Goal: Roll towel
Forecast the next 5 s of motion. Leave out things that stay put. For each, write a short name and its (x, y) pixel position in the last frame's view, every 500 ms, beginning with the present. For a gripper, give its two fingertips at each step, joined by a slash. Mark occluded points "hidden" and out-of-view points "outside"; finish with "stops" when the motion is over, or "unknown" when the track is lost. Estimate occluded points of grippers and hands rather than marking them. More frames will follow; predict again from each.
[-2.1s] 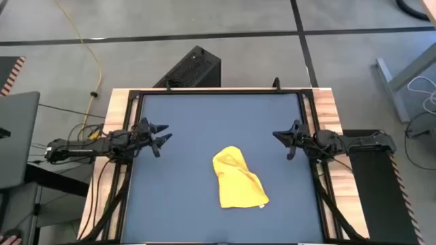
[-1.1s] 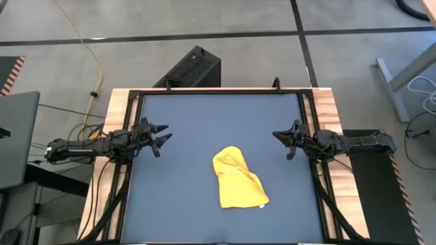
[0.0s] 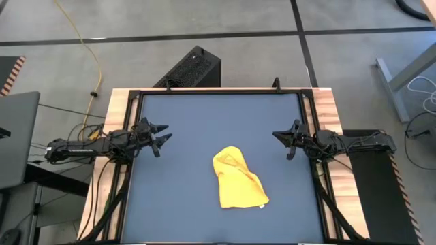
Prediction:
yellow towel: (238, 181) (238, 181) (238, 181) (238, 181) (238, 181) (238, 181) (238, 181) (238, 181) (238, 181) (236, 176) (228, 162)
robot's left gripper: (168, 126)/(172, 133) (168, 123)/(171, 130) (180, 140)/(178, 149) (209, 163)/(206, 174) (242, 165)/(238, 174) (247, 166)/(244, 173) (246, 170)/(245, 170) (246, 166)/(245, 168) (244, 165)/(244, 165) (239, 163)/(239, 163) (218, 144)/(218, 144)
robot's right gripper: (271, 134)/(272, 133) (272, 131)/(272, 130) (265, 148)/(265, 148) (261, 174)/(261, 173) (265, 180)/(265, 179) (265, 182)/(266, 181) (266, 184)/(267, 182) (263, 187)/(265, 179) (258, 193)/(260, 184) (259, 186)/(261, 181) (246, 153)/(246, 152)

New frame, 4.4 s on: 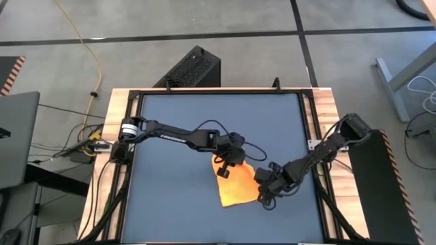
yellow towel: (237, 179) (229, 165) (222, 150) (219, 143) (221, 150) (222, 150) (224, 150) (224, 153) (224, 155) stops
robot's left gripper: (242, 163)/(242, 163) (225, 152)/(225, 152) (201, 123)/(201, 123) (193, 136)/(193, 136) (193, 158)/(192, 163) (205, 163)/(203, 171) (206, 164)/(206, 167) (200, 169)/(200, 169) (196, 170)/(196, 170) stops
robot's right gripper: (258, 189)/(260, 182) (248, 164)/(248, 163) (240, 122)/(240, 122) (242, 129)/(242, 129) (246, 146)/(246, 146) (246, 156)/(246, 155) (246, 160)/(246, 159) (253, 173)/(253, 171) (256, 177)/(256, 173) (256, 183)/(257, 172) (255, 170)/(255, 170)

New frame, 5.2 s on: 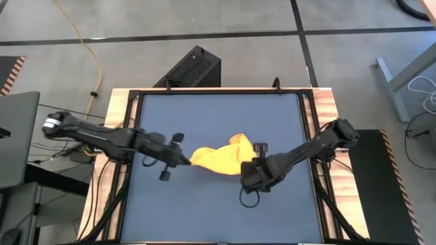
yellow towel: (225, 157) (218, 141) (211, 125) (208, 145) (206, 165) (206, 175) (208, 171) stops
robot's left gripper: (190, 163)/(190, 163) (166, 128)/(166, 128) (173, 120)/(173, 120) (176, 121)/(176, 121) (167, 189)/(167, 189) (175, 175)/(175, 175) (174, 164)/(174, 164) (172, 165)/(172, 165) (168, 163)/(168, 165) (171, 156)/(172, 160) (171, 150)/(172, 155)
robot's right gripper: (254, 162)/(254, 162) (247, 114)/(247, 113) (241, 91)/(241, 91) (245, 94)/(245, 94) (251, 180)/(251, 180) (243, 176)/(243, 176) (244, 155)/(244, 155) (239, 156)/(239, 155) (244, 151)/(244, 147) (239, 148)/(239, 144) (226, 155)/(226, 151)

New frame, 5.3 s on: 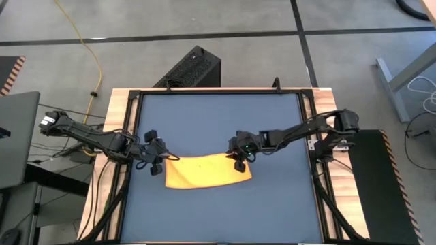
yellow towel: (207, 171) (207, 171) (208, 171) (211, 170) (213, 168) (213, 166) (210, 167) (210, 172) (212, 179) (213, 179) (206, 170)
robot's left gripper: (169, 151)/(170, 156) (178, 155)/(179, 162) (186, 169)/(184, 176) (188, 170)/(187, 176) (189, 163)/(188, 170) (189, 161)/(188, 168) (181, 155)/(181, 161) (182, 162)/(182, 169) (182, 169)/(182, 176) (181, 165)/(181, 171) (173, 149)/(174, 155)
robot's right gripper: (225, 158)/(225, 154) (224, 160)/(224, 157) (224, 159)/(224, 155) (225, 159)/(226, 156) (227, 160)/(228, 156) (227, 159)/(228, 156) (228, 161)/(229, 157) (230, 170)/(231, 167) (232, 182)/(233, 179) (228, 184)/(228, 181) (205, 162)/(203, 159)

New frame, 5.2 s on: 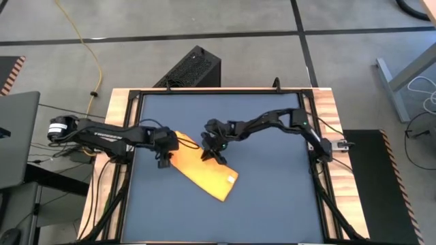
yellow towel: (202, 166) (202, 159) (206, 159) (208, 160) (210, 160) (210, 161) (209, 162) (209, 164) (208, 164) (202, 164) (198, 163)
robot's left gripper: (174, 147)/(174, 154) (173, 141)/(175, 147) (181, 133)/(183, 139) (188, 135)/(189, 141) (196, 128)/(197, 134) (203, 144)/(203, 150) (208, 165)/(207, 172) (205, 175)/(204, 181) (201, 175)/(200, 181) (188, 166)/(187, 173) (195, 173)/(194, 180)
robot's right gripper: (202, 161)/(201, 158) (203, 152)/(203, 150) (211, 154)/(211, 151) (224, 166)/(223, 163) (226, 180)/(226, 177) (214, 162)/(214, 159) (217, 134)/(218, 132) (214, 130)/(215, 129) (209, 137)/(209, 136) (210, 150)/(210, 149) (215, 140)/(215, 140)

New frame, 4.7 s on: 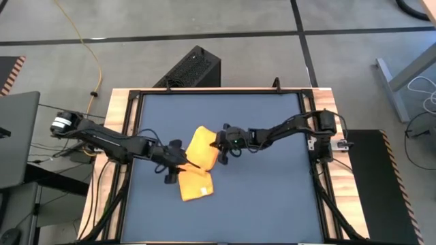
yellow towel: (199, 163) (198, 163) (197, 163) (196, 163) (194, 163) (194, 163) (194, 163) (193, 163) (192, 166) (190, 168) (189, 170)
robot's left gripper: (188, 164)/(188, 170) (196, 181)/(195, 187) (197, 188)/(195, 194) (185, 185)/(184, 190) (187, 179)/(186, 185) (190, 182)/(188, 188) (190, 183)/(188, 189) (184, 188)/(182, 194) (178, 191)/(176, 197) stops
robot's right gripper: (209, 144)/(209, 144) (218, 145)/(218, 145) (219, 142)/(219, 142) (221, 134)/(221, 134) (217, 141)/(217, 141) (217, 148)/(217, 148) (218, 148)/(218, 148) (222, 145)/(222, 144) (224, 141)/(224, 141) (230, 134)/(231, 133) (222, 140)/(222, 140)

